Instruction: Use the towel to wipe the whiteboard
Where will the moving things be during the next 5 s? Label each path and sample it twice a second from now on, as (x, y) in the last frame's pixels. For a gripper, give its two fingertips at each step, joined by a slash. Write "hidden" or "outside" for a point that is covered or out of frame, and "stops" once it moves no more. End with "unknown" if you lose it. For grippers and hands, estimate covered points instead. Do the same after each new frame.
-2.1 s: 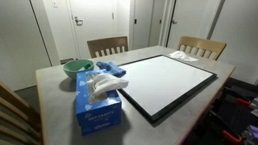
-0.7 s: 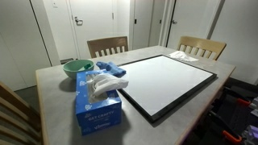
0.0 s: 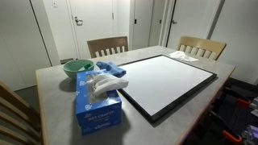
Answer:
gripper: outside (148, 6)/(140, 5) (137, 16)/(129, 16) (127, 26)/(118, 26) (125, 29)/(116, 28) (122, 49)/(113, 50) (118, 54)/(108, 56) (119, 59)/(108, 61) (120, 65)/(109, 68) (118, 63)/(107, 67) (118, 66)/(108, 70)

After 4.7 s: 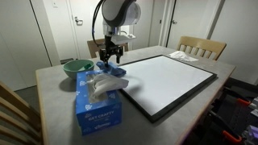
blue towel: (111, 69) (111, 69) (111, 70) (112, 70) (112, 71) (112, 71) (112, 71) (113, 71) (116, 71) (121, 70) (126, 69)
gripper: (117, 63)/(107, 67) (117, 68)/(109, 72) (113, 69)/(111, 70) (113, 71)/(112, 71) (114, 72)/(112, 73) (114, 72)/(112, 73) (114, 72)/(113, 73) (115, 72)/(113, 73) (118, 72)/(117, 72) (123, 71)/(122, 71) (128, 70)/(126, 71)

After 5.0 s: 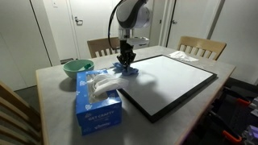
blue towel: (126, 69) (126, 69) (126, 69) (129, 68) (131, 67) (134, 67) (137, 66) (141, 65) (146, 64) (149, 63) (151, 63)
gripper: (128, 70)/(126, 71) (128, 70)/(126, 70) (128, 70)/(127, 70) (131, 69)/(129, 69) (132, 68)/(130, 69) (136, 67)/(134, 68) (139, 67)/(137, 67) (142, 66)/(141, 67) (148, 65)/(147, 65) (151, 64)/(150, 64) (152, 64)/(150, 64)

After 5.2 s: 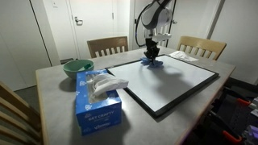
blue towel: (152, 62) (157, 61) (161, 60) (163, 59) (164, 59) (166, 58) (168, 58) (169, 57) (172, 58) (176, 59) (178, 59)
gripper: (154, 63)/(152, 64) (159, 62)/(158, 62) (163, 61)/(162, 61) (165, 60)/(163, 61) (165, 60)/(164, 60) (168, 59)/(167, 60) (169, 58)/(168, 59) (170, 58)/(169, 58) (174, 58)/(173, 59) (179, 60)/(178, 61) (180, 60)/(179, 61)

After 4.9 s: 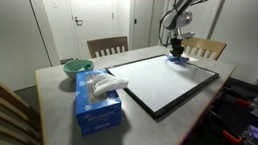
blue towel: (178, 59) (179, 60) (179, 60) (181, 61) (184, 62) (185, 62) (183, 63) (179, 63) (177, 63) (172, 64) (166, 66)
gripper: (180, 60)/(179, 61) (180, 61)/(179, 61) (180, 60)/(179, 61) (180, 60)/(179, 61) (184, 62)/(183, 63) (186, 63)/(185, 63) (184, 63)/(183, 64) (180, 64)/(179, 64) (178, 64)/(177, 65) (174, 64)/(173, 65) (166, 66)/(165, 67)

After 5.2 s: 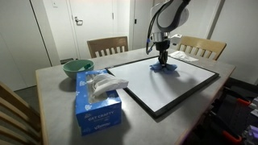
blue towel: (164, 67) (160, 68) (156, 69) (152, 71) (143, 74) (136, 75) (132, 75) (130, 78) (129, 78) (128, 78) (127, 83)
gripper: (165, 68)/(164, 69) (160, 69)/(159, 70) (158, 69)/(158, 70) (155, 70)/(154, 71) (146, 75)/(145, 76) (138, 75)/(137, 76) (135, 76)/(134, 76) (132, 79)/(131, 80) (131, 79)/(130, 80) (131, 80)/(130, 81) (129, 84)/(127, 85)

